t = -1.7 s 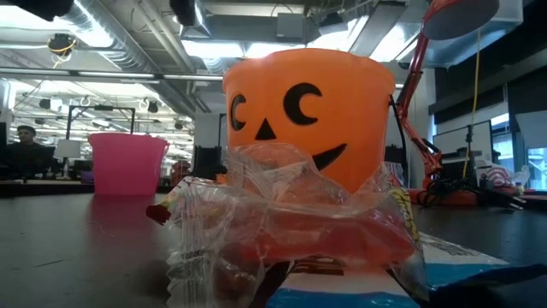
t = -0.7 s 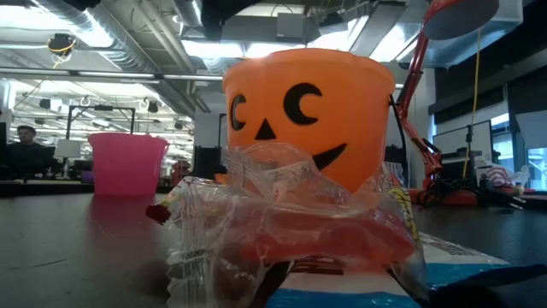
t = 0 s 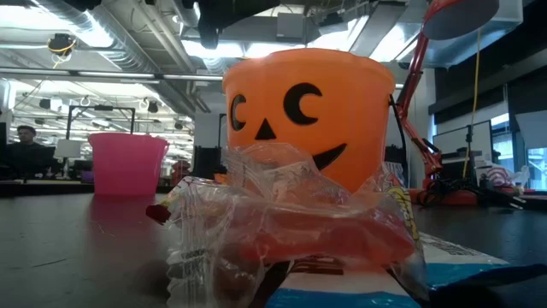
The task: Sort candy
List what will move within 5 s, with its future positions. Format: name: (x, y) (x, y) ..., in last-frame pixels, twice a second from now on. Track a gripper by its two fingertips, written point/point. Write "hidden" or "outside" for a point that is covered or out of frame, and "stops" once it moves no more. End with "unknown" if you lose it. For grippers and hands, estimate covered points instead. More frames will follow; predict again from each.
pinkish candy in clear wrapper: hidden hidden hidden (212, 24) (150, 70) (130, 86) hidden hidden hidden hidden hidden
left gripper: outside outside outside (197, 27)/(203, 24) (136, 71)/(141, 68) (117, 89)/(125, 86) (112, 91)/(128, 89) outside outside outside outside

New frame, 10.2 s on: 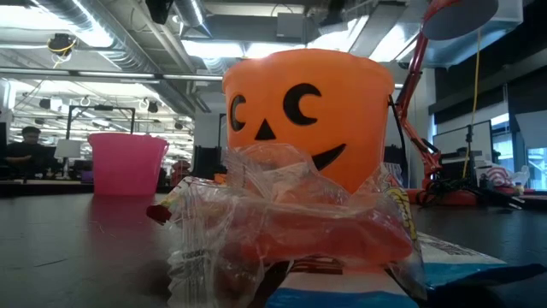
orange pumpkin bucket: (308, 128) (308, 128) (308, 128) (303, 137) (298, 138) stops
pinkish candy in clear wrapper: (282, 180) (282, 180) (282, 180) (282, 180) (282, 180) (282, 180) (282, 180) (288, 184) (301, 188) (299, 150) (263, 12)
red candy in clear wrapper: (295, 241) (295, 241) (295, 241) (295, 241) (295, 241) (295, 241) (295, 241) (291, 242) (299, 243) (323, 244) (325, 245)
red Skittles packet: (244, 212) (244, 212) (244, 212) (244, 212) (244, 212) (244, 212) (244, 212) (241, 212) (232, 213) (224, 214) (224, 214)
blue and white candy packet: (395, 272) (395, 272) (395, 272) (395, 272) (395, 272) (395, 272) (395, 272) (402, 272) (416, 272) (424, 273) (424, 273)
right gripper: outside outside outside (303, 133)/(367, 137) outside outside (275, 111)/(355, 128) (293, 161)/(365, 181) (322, 202)/(368, 210) (321, 169)/(334, 171) (256, 9)/(270, 9)

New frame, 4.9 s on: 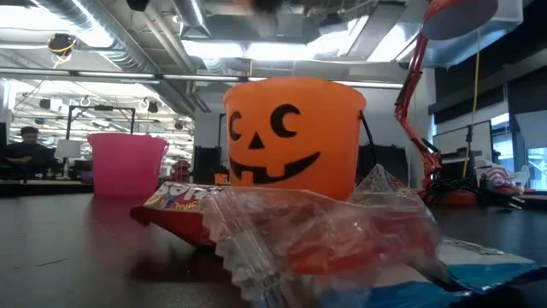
pinkish candy in clear wrapper: (263, 12) hidden hidden hidden hidden hidden hidden (122, 115) hidden hidden hidden
left gripper: outside outside outside outside outside outside outside (109, 110)/(115, 108) (111, 109)/(120, 110) (73, 88)/(98, 85) outside

